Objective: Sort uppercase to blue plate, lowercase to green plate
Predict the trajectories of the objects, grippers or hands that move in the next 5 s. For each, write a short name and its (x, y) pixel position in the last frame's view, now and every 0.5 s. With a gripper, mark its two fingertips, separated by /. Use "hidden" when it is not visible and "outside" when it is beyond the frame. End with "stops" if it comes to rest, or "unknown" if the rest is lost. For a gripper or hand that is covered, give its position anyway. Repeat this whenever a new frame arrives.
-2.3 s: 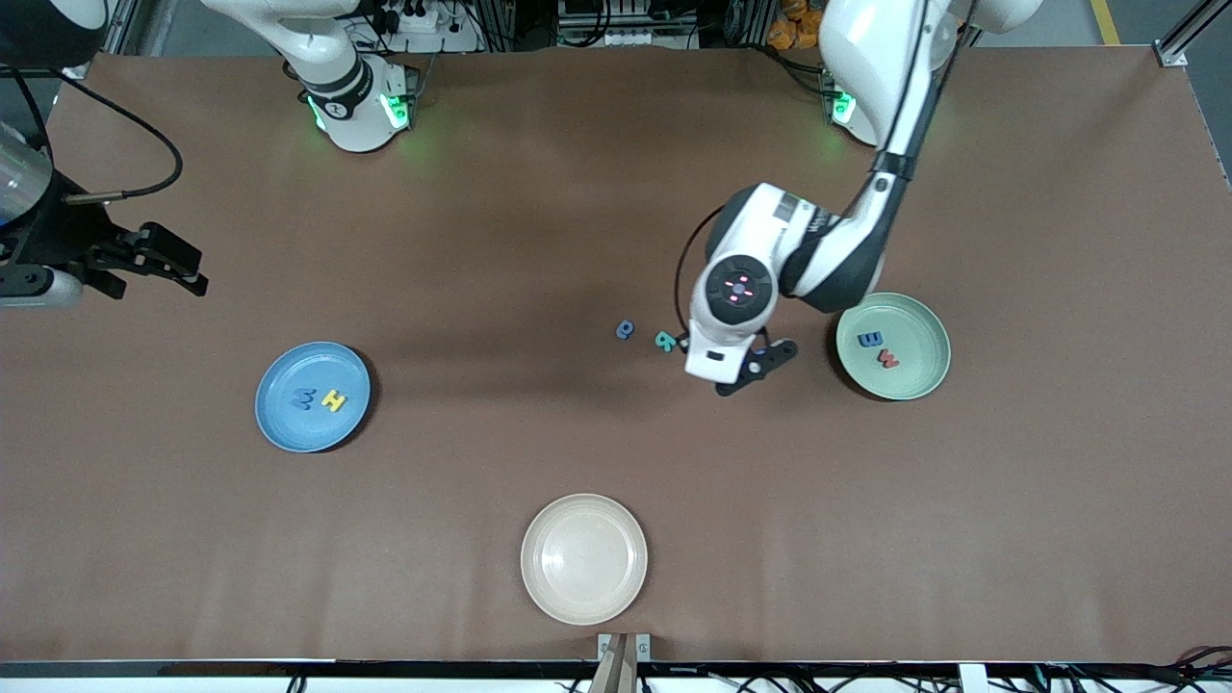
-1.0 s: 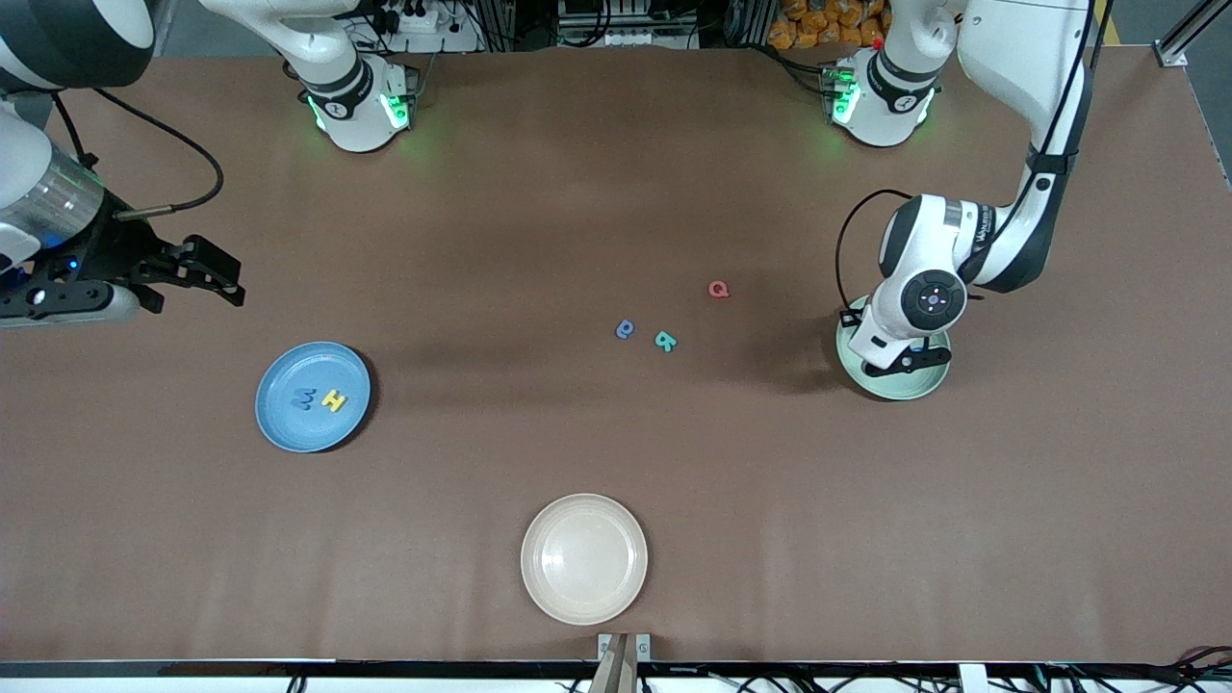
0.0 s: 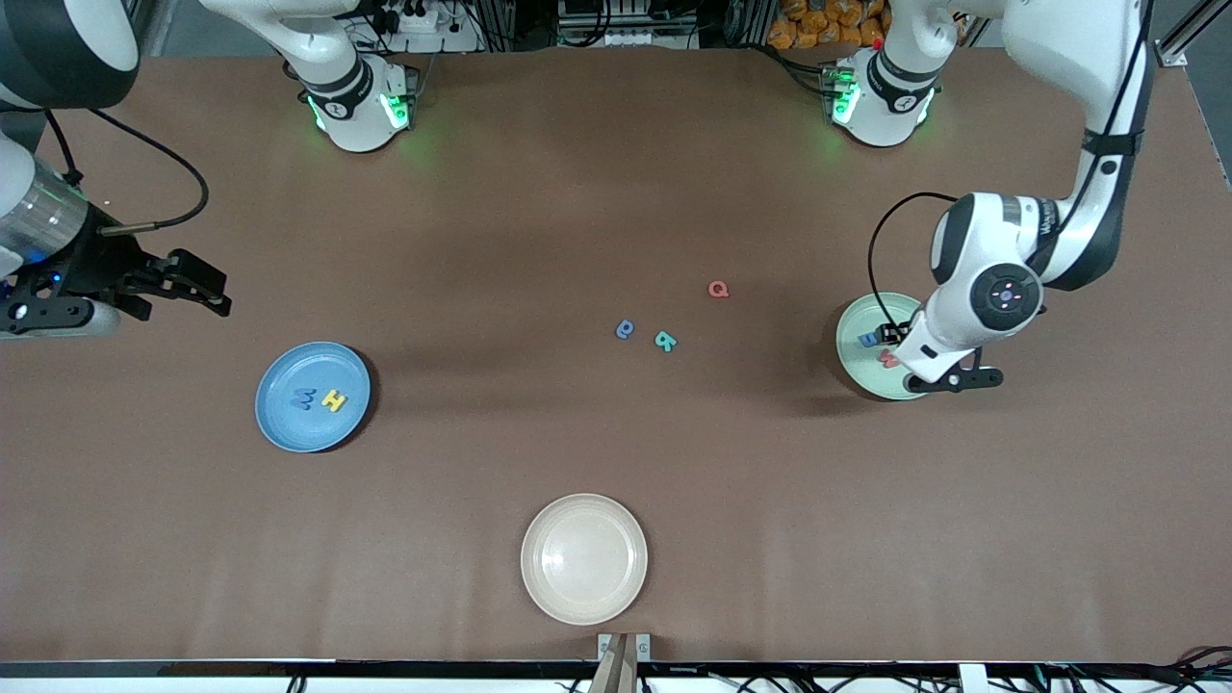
robot's left gripper: (891, 340)/(936, 335) (929, 356)/(993, 352) (975, 336)/(1048, 329) (988, 318)/(1063, 311) (974, 317)/(1047, 311) (971, 315)/(1042, 310) (963, 316)/(1033, 311) (952, 314)/(1021, 310) stops
robot's right gripper: (153, 313)/(226, 310) (145, 312)/(219, 308) (180, 310)/(255, 302) (293, 314)/(365, 298) (457, 325)/(519, 297) (544, 338)/(597, 308) (604, 338)/(649, 308) (626, 339)/(667, 310) (647, 338)/(682, 311) (655, 341)/(683, 317) (654, 345)/(678, 323)

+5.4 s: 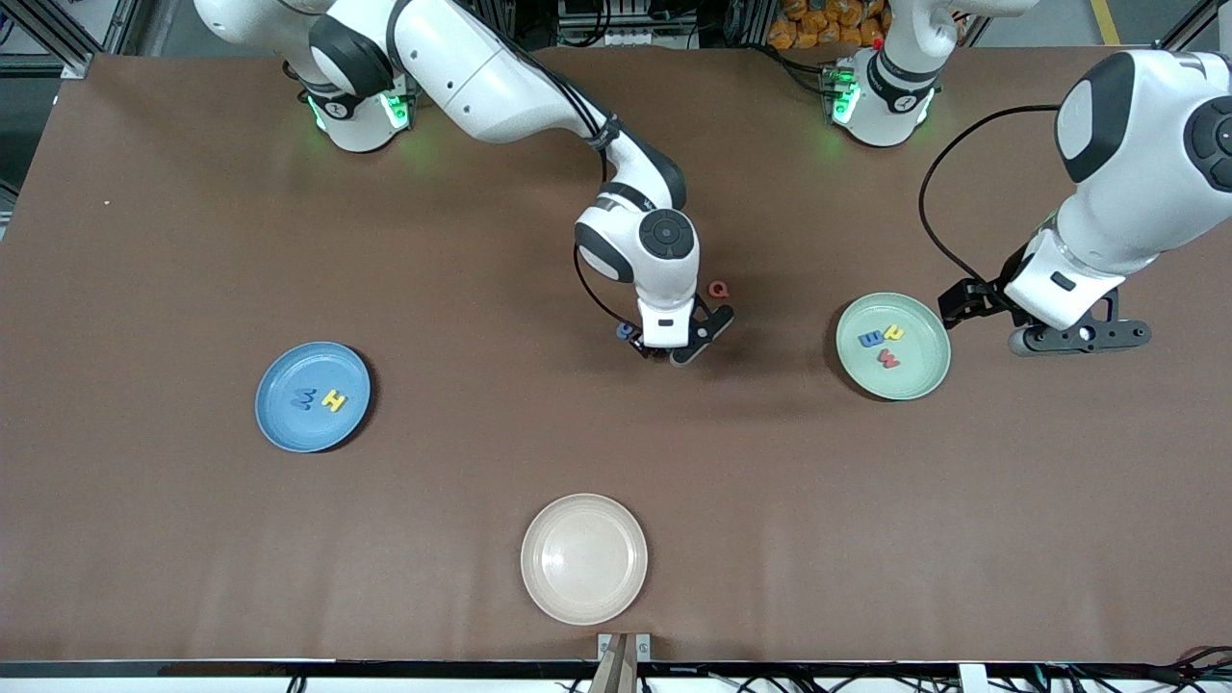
robot's left gripper: (948, 324)/(1012, 320) (941, 324)/(997, 321) (916, 324)/(971, 323) (907, 323)/(962, 323) (846, 325)/(899, 325) (726, 331)/(774, 335) (656, 325)/(700, 333) (622, 318)/(663, 334) (608, 316)/(646, 333) stops
robot's right gripper: (652, 352)/(675, 331) (657, 350)/(669, 339) (649, 353)/(659, 343) (595, 361)/(609, 352) (445, 395)/(463, 388) (325, 363)/(343, 360) (283, 359)/(300, 357) (290, 370)/(306, 368) (299, 377)/(338, 372) (222, 379)/(276, 376) (188, 364)/(246, 363)

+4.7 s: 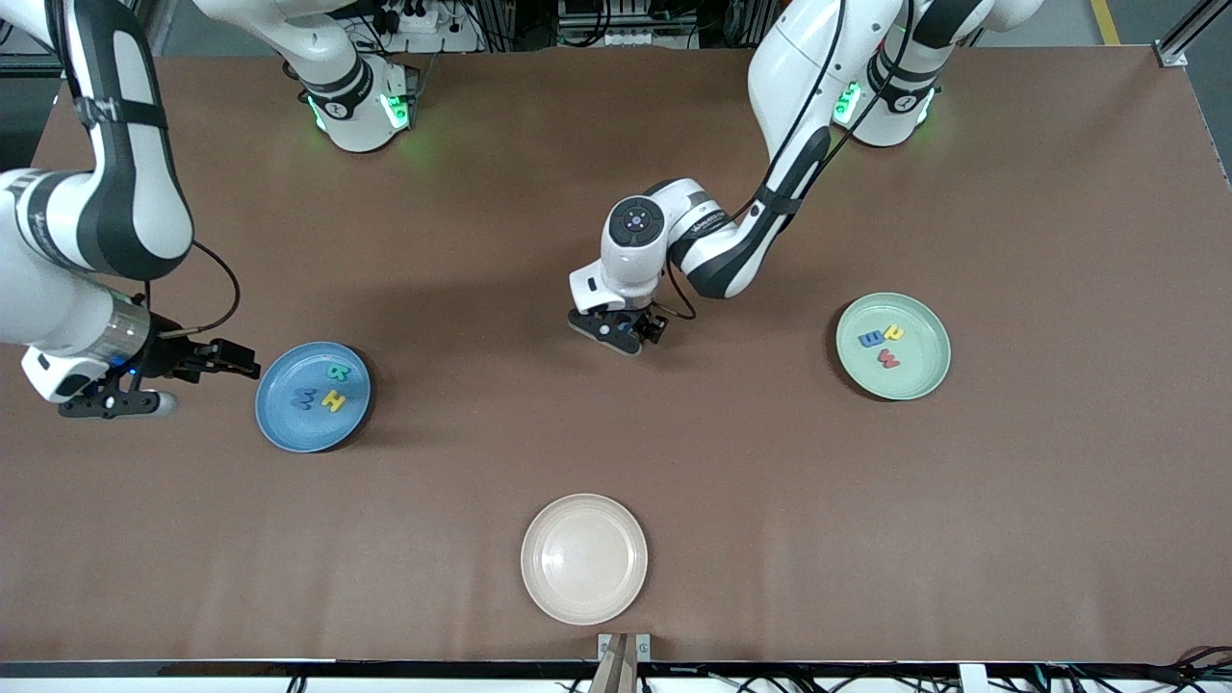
robot's left gripper: (606, 321)/(640, 338) (606, 319)/(635, 335) (613, 325)/(631, 335) (616, 328)/(628, 335) (665, 344)/(678, 351) (779, 356)/(792, 363) (850, 345)/(864, 351) (880, 341)/(903, 351) (900, 359)/(961, 372) (964, 370)/(1032, 374) (999, 340)/(1071, 342)
robot's right gripper: (200, 376)/(256, 373) (185, 349)/(246, 351) (143, 330)/(208, 334) (115, 325)/(180, 331) (113, 326)/(179, 332) (102, 315)/(171, 320) (106, 315)/(175, 320) (119, 316)/(188, 319) (116, 315)/(186, 318) (99, 315)/(171, 318) (97, 315)/(169, 318)

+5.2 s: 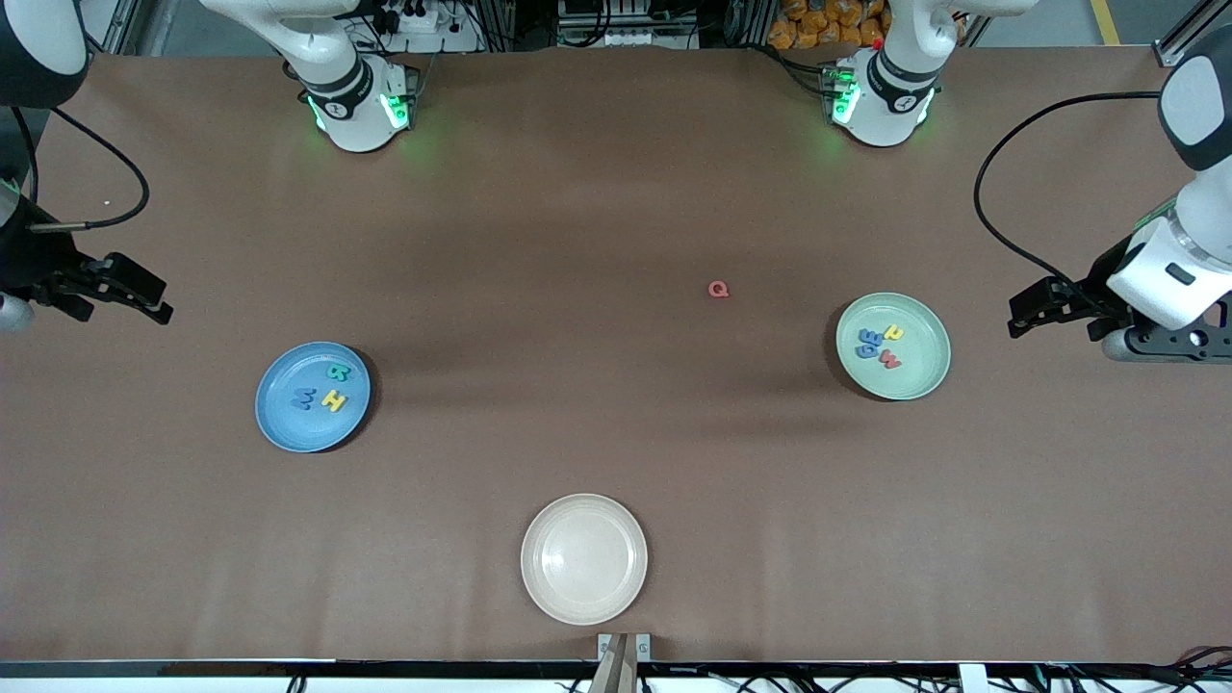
robot's left gripper: (1014, 332)/(1087, 334) (1018, 325)/(1091, 327) (1015, 325)/(1088, 327) (1005, 321)/(1079, 325) (996, 320)/(1070, 325) (1001, 316)/(1074, 320) (997, 315)/(1071, 320) stops
robot's right gripper: (93, 315)/(166, 318) (89, 310)/(163, 313) (149, 308)/(222, 308) (345, 312)/(414, 304) (530, 302)/(590, 284) (644, 295)/(695, 273) (689, 292)/(729, 268) (698, 297)/(728, 269) (708, 298)/(732, 269) (709, 302)/(729, 274) (709, 304)/(725, 280)

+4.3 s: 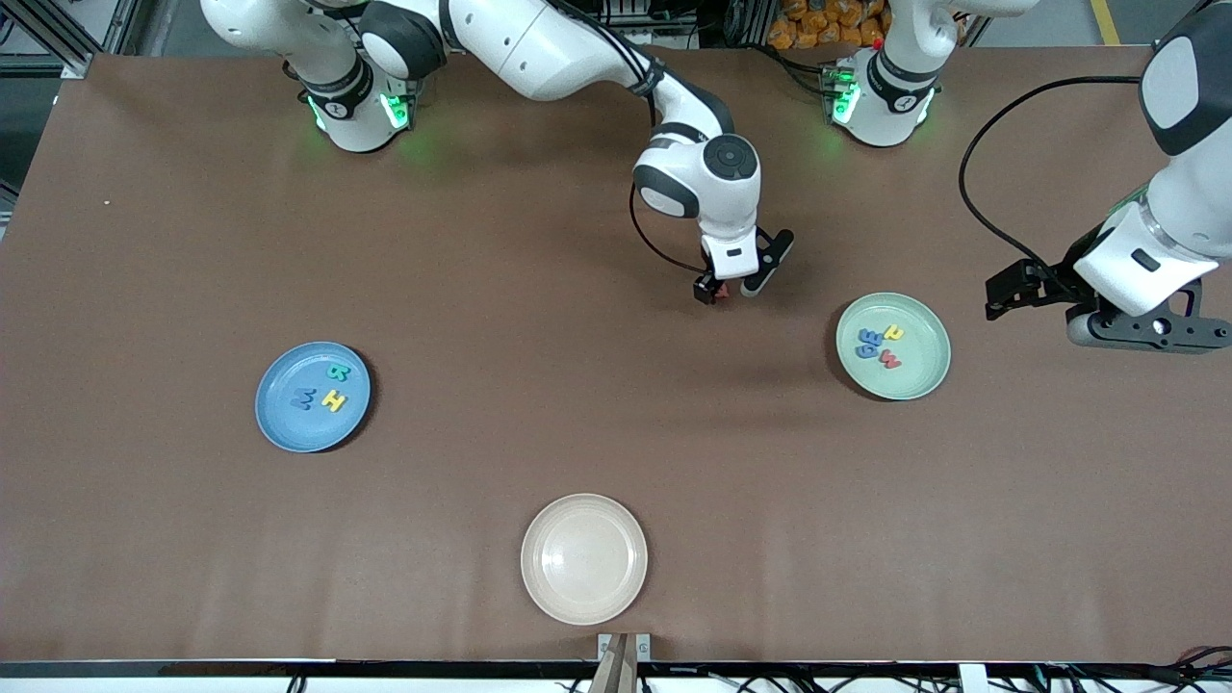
red letter Q: (718, 289) (718, 289) (718, 289) hidden hidden hidden hidden hidden (318, 391) stops
robot's left gripper: (991, 315)/(1065, 320) (991, 315)/(1065, 320) (985, 314)/(1059, 320) (986, 314)/(1059, 320) (984, 314)/(1058, 320) (978, 309)/(1051, 316) (977, 308)/(1050, 315) (976, 307)/(1048, 313) (973, 306)/(1045, 312) stops
robot's right gripper: (710, 300)/(731, 271) (707, 305)/(725, 277) (714, 301)/(723, 287) (700, 310)/(710, 296) (624, 321)/(640, 308) (476, 372)/(499, 365) (346, 371)/(367, 371) (310, 383)/(329, 386) (309, 379)/(328, 382) (256, 389)/(304, 396) (184, 382)/(240, 390)

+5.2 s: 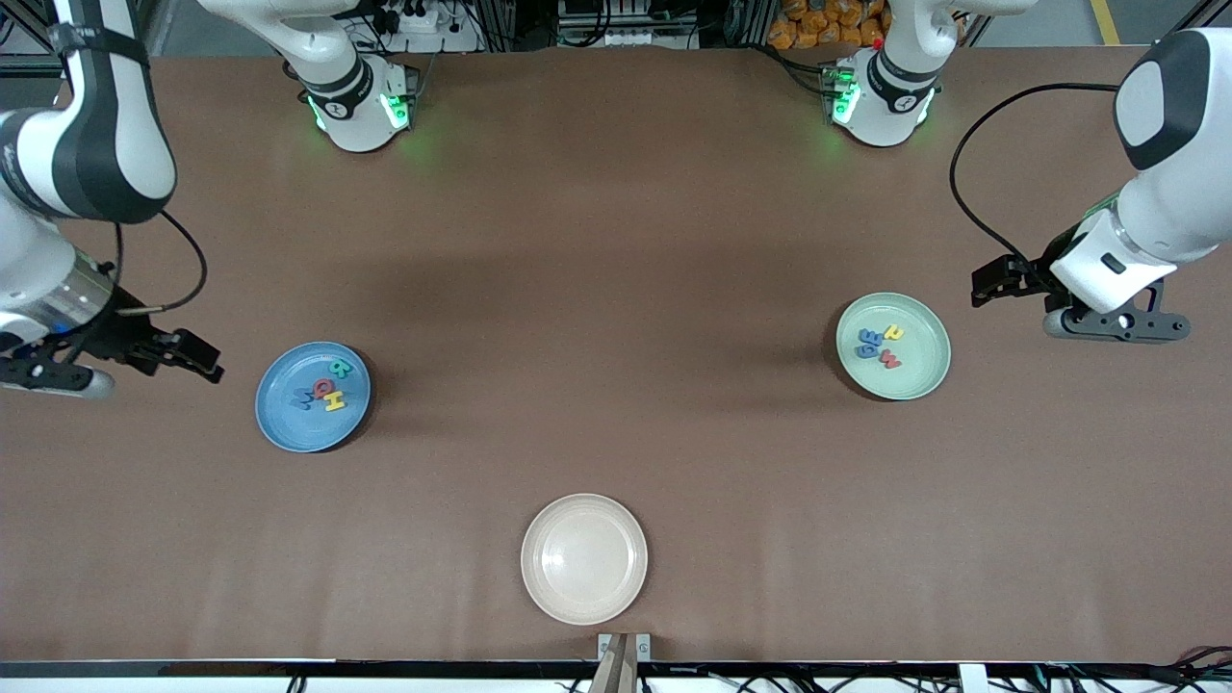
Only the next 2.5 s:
robot's left gripper: (976, 301)/(1043, 305) (1019, 297)/(1095, 301) (1066, 236)/(1152, 239) (1074, 219)/(1162, 221) (1069, 215)/(1156, 217) (1047, 212)/(1134, 210)
robot's right gripper: (154, 370)/(215, 377) (98, 333)/(168, 340) (64, 301)/(139, 308) (59, 288)/(137, 293) stops

